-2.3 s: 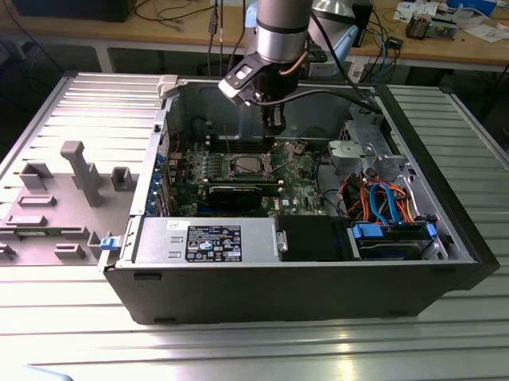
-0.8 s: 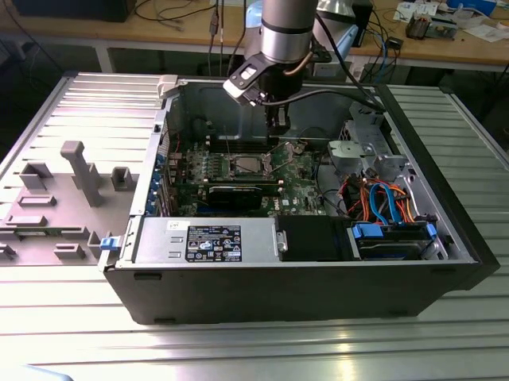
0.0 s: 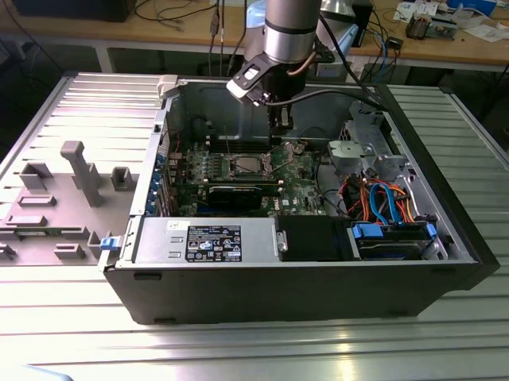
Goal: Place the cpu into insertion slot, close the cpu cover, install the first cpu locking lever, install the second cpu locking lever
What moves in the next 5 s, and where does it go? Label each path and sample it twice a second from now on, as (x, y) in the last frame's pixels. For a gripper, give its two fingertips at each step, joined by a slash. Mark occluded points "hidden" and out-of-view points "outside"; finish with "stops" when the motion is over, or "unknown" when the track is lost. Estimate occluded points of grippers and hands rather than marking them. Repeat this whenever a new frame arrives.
gripper: (274, 144)/(274, 144) (275, 144)/(275, 144) (277, 144)/(276, 144) (278, 144)/(278, 144) (279, 144)/(279, 144) (280, 144)/(280, 144) (282, 144)/(282, 144) (283, 144)/(283, 144) stops

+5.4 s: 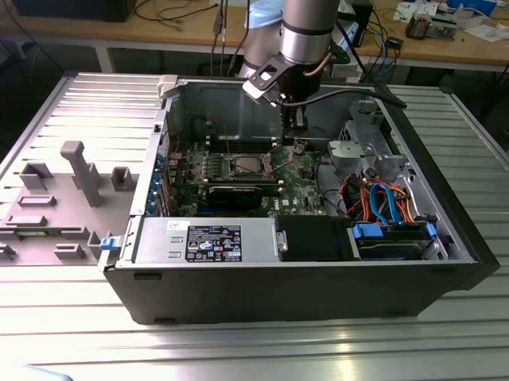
gripper: (287, 144)/(287, 144) (287, 144)/(287, 144) (287, 144)/(287, 144) (287, 144)/(287, 144) (291, 145)/(291, 145) (297, 147)/(297, 146) (300, 148)/(300, 148) (302, 150)/(302, 150) (302, 153)/(302, 153) (299, 152)/(299, 152) (297, 152)/(297, 151)

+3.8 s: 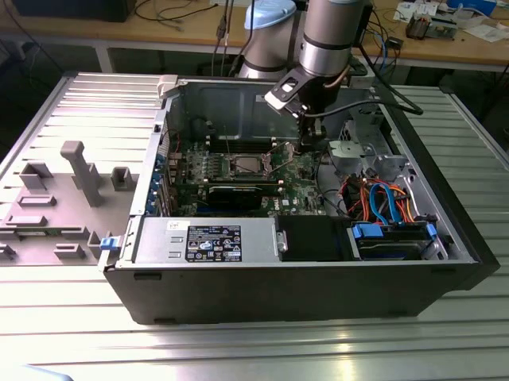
metal CPU socket cover: (279, 157) (278, 157) (277, 156) (276, 156) (274, 155) (271, 154) stops
gripper: (302, 152)/(302, 151) (300, 153)/(300, 153) (298, 152)/(298, 152) (295, 151)/(295, 150) (293, 149)/(293, 148) (288, 148)/(288, 148) (285, 148)/(285, 148) stops

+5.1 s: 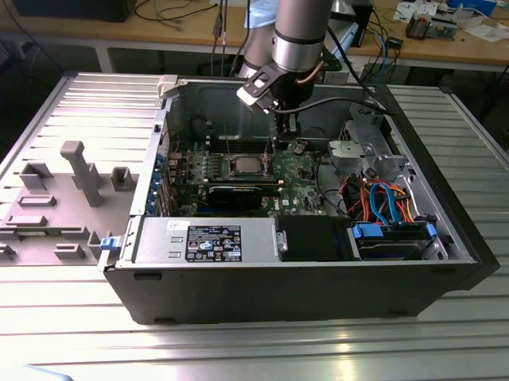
metal CPU socket cover: (267, 153) (267, 153) (266, 153) (265, 153) (264, 153) (263, 153) (260, 156) (256, 158) (253, 161) (250, 164) (249, 164)
gripper: (281, 148)/(281, 148) (280, 148)/(280, 148) (279, 148)/(279, 148) (278, 148)/(278, 148) (277, 148)/(277, 148) (276, 148)/(276, 148) (275, 148)/(275, 148) (274, 148)/(274, 148) (268, 148)/(268, 148) (261, 149)/(261, 149) (250, 151)/(250, 151)

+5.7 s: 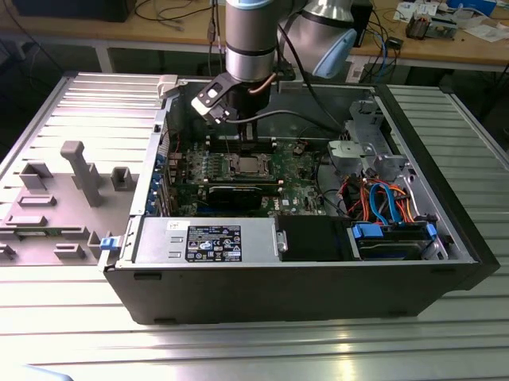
gripper: (245, 155)/(245, 155) (245, 155)/(245, 155) (243, 156)/(243, 156) (239, 161)/(239, 161) (237, 164)/(237, 163) (237, 165)/(237, 165) (237, 165)/(237, 165) (237, 163)/(237, 163) (244, 163)/(244, 163) (249, 164)/(249, 163) (250, 164)/(250, 163)

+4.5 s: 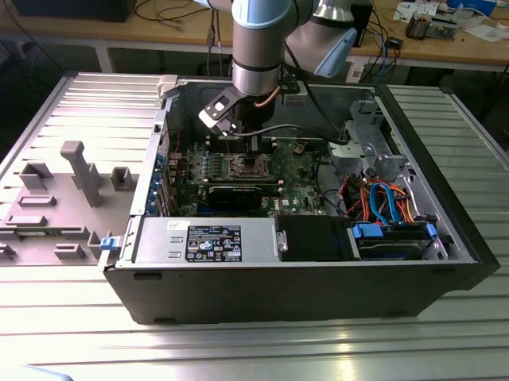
gripper: (249, 164)/(249, 163) (250, 164)/(250, 163) (250, 164)/(250, 163) (250, 163)/(250, 163) (250, 161)/(250, 161) (250, 160)/(250, 160) (250, 157)/(250, 157) (250, 154)/(250, 154) (251, 152)/(251, 151) (251, 148)/(251, 148) (251, 145)/(251, 145)

